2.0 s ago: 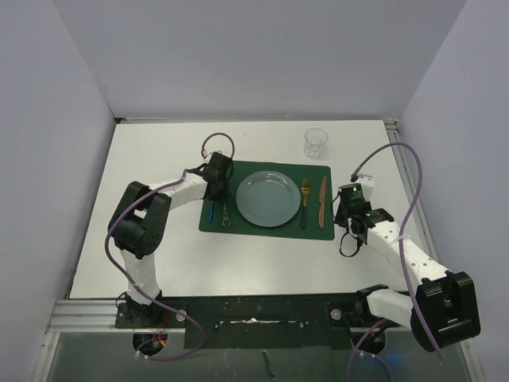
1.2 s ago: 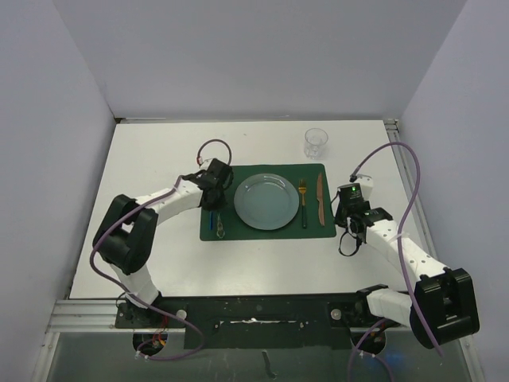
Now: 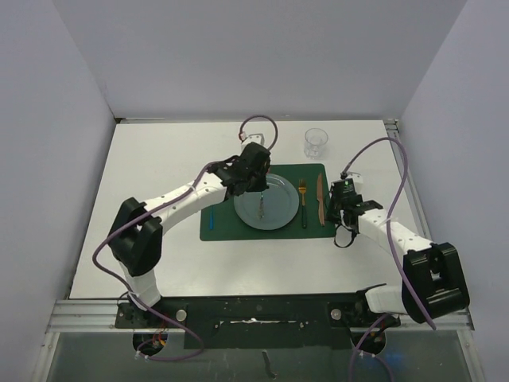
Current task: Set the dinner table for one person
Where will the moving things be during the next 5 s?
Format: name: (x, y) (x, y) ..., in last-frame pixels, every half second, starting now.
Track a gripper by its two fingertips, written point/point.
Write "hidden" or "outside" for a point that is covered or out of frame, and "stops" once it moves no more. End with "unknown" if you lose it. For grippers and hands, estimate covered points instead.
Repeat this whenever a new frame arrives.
gold spoon with ornate handle: (263, 185) (294, 193) (309, 195) (318, 195) stops
robot's left gripper: (262, 184)/(264, 184) (294, 196)/(295, 196) (313, 200)/(314, 200) (319, 198)/(320, 198) (314, 203)/(315, 203) (312, 200)/(313, 200) (312, 198)/(316, 198) (302, 199)/(307, 198) (298, 197)/(304, 197) (296, 216)/(301, 217) (301, 222)/(306, 223)
robot's right gripper: (331, 217)/(336, 218) (351, 202)/(357, 204) (353, 205)/(359, 207) (353, 207)/(359, 209) (354, 207)/(361, 209) (355, 208)/(361, 210) (355, 208)/(361, 210) (352, 209)/(358, 211) (350, 210)/(356, 212) (346, 211)/(352, 213) (346, 210)/(352, 212)

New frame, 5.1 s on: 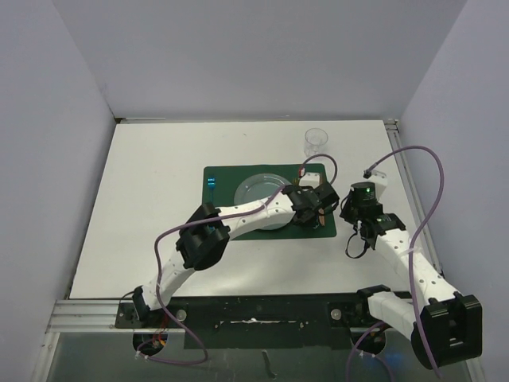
gold fork with green handle: hidden hidden (303, 201) (303, 201) (303, 201) (299, 197) (291, 180) (249, 180) (203, 188) hidden (216, 202)
robot's left gripper: (301, 222)/(306, 222) (303, 215)/(308, 215) (298, 215)/(303, 215) (300, 216)/(305, 215) (302, 216)/(304, 216) (298, 215)/(300, 215) (297, 195)/(299, 194) (234, 206)/(236, 206) (213, 212)/(215, 211) (208, 219)/(210, 218) (213, 217)/(216, 217)

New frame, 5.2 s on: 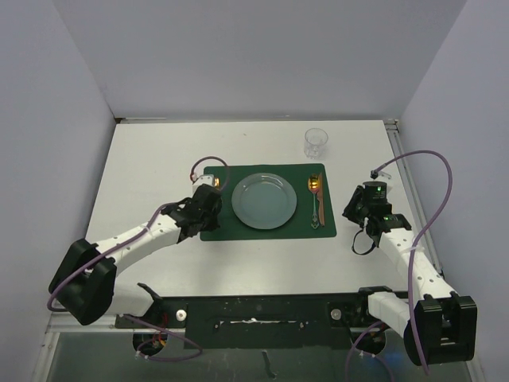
gold fork with green handle: (216, 202) (218, 204) (225, 200) (225, 199) (226, 198) (225, 201) stops
robot's left gripper: (212, 221)/(214, 221) (214, 223)/(216, 222) (222, 215)/(224, 215) (225, 214)/(227, 214) (229, 213)/(230, 212) (227, 216)/(228, 216) (226, 216)/(228, 216) (226, 217)/(228, 216) (224, 218)/(226, 218) stops

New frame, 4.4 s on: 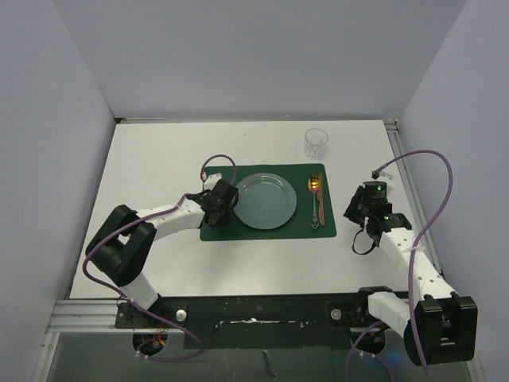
robot's left gripper: (222, 221)/(224, 220) (223, 219)/(225, 219) (224, 217)/(226, 216) (223, 218)/(227, 217) (217, 219)/(227, 218) (223, 184)/(234, 181) (227, 192)/(228, 192) (220, 187)/(221, 187) (223, 189)/(225, 188) (223, 186)/(225, 185) (227, 191)/(232, 189)
robot's right gripper: (348, 210)/(354, 213) (348, 210)/(354, 213) (348, 210)/(354, 212) (348, 210)/(354, 212) (348, 210)/(354, 212) (346, 209)/(351, 212) (338, 206)/(339, 207) (321, 207)/(323, 207) (306, 195)/(312, 197) (300, 198)/(306, 200) (298, 198)/(304, 200)

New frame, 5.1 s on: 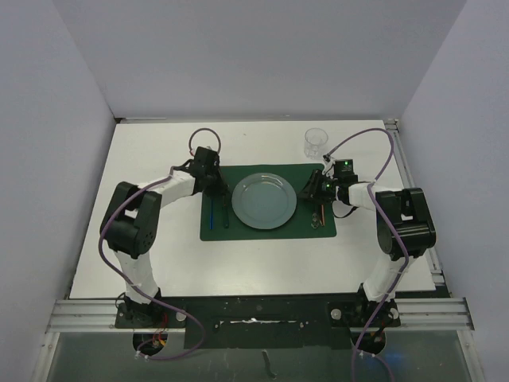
robot's left gripper: (225, 193)/(230, 191) (201, 183)/(203, 179) (218, 198)/(217, 194) (221, 184)/(221, 181) (226, 200)/(227, 197) (228, 196)/(229, 193) (237, 197)/(238, 194) (237, 198)/(239, 195) (241, 197)/(242, 195) stops

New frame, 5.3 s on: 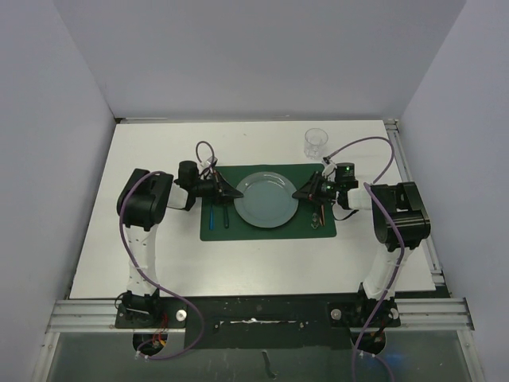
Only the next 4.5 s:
green placemat: (268, 202) (268, 202) (268, 202) (268, 202) (268, 202) (268, 202) (264, 202) (259, 201) (256, 201) (254, 201)
grey-blue plate: (266, 200) (268, 200) (269, 201) (269, 201) (269, 201) (269, 201) (265, 201) (260, 201) (257, 200) (256, 200)
blue fork: (212, 202) (212, 202) (212, 202) (212, 202) (212, 202) (212, 202) (208, 202) (203, 201) (199, 201) (199, 201)
gold fork with green handle: (224, 201) (224, 201) (224, 201) (224, 201) (224, 201) (224, 201) (221, 201) (216, 200) (213, 200) (212, 200)
gold spoon with ornate handle: (314, 196) (314, 196) (314, 196) (314, 196) (314, 196) (314, 196) (310, 196) (305, 196) (302, 196) (301, 196)
copper knife: (321, 199) (321, 199) (321, 199) (321, 199) (321, 199) (321, 199) (317, 199) (313, 199) (309, 199) (308, 199)
robot's left gripper: (243, 195)/(244, 195) (246, 196)/(246, 195) (246, 196)/(246, 196) (246, 196)/(247, 194) (246, 197)/(247, 195) (244, 199)/(247, 197) (241, 200)/(245, 197) (234, 198)/(238, 196) (229, 197)/(235, 194) (223, 195)/(231, 191)

